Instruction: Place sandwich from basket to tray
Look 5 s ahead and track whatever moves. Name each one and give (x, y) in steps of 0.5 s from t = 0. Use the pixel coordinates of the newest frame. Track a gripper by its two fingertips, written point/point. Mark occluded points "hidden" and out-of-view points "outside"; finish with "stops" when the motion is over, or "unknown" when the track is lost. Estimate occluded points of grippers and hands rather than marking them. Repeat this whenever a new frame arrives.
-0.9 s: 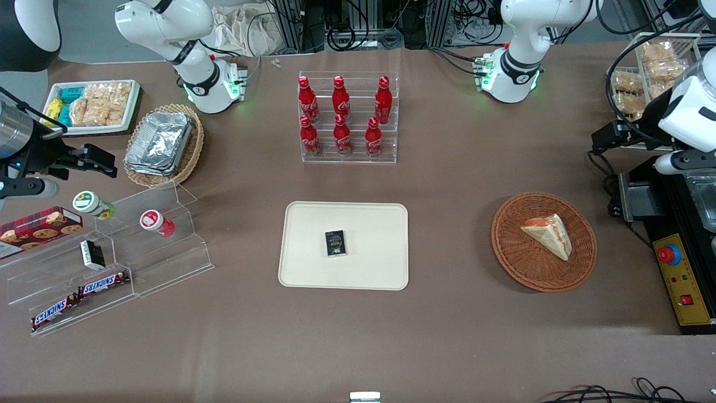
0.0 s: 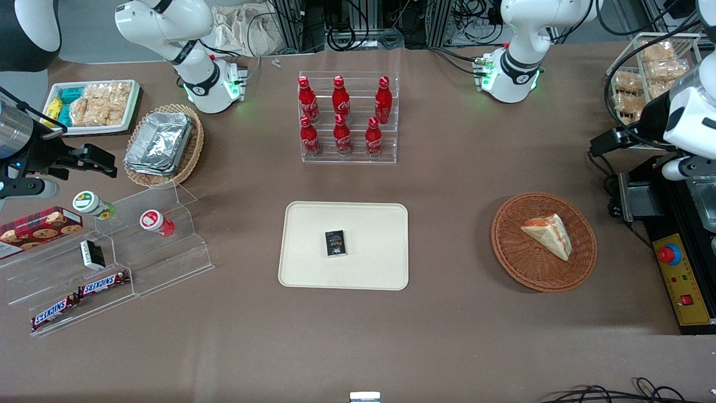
triangular wrapped sandwich: (549, 235) (549, 235) (549, 235) (549, 235) (549, 235) (549, 235) (553, 236) (563, 224) (542, 192) (469, 198) (423, 218)
gripper: (596, 159)/(639, 147) (579, 193)/(608, 169) (560, 212)/(580, 187) (551, 224)/(568, 201) (553, 234)/(569, 211) (549, 240)/(565, 218) (551, 238)/(558, 228) (564, 227)/(570, 219) (543, 190)/(550, 187) (466, 187)/(474, 186) (406, 198)/(414, 198)

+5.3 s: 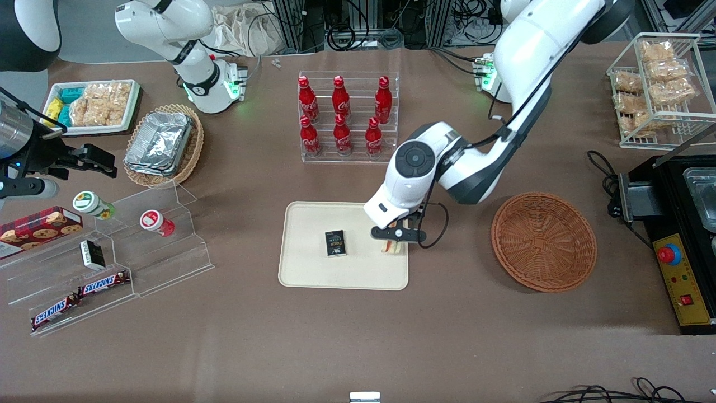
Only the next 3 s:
gripper: (390, 223)/(397, 224) (390, 235)/(397, 236) (392, 240)/(403, 240) (381, 245)/(412, 244) (410, 228)/(445, 225) (486, 183)/(528, 181) (594, 137)/(641, 134)

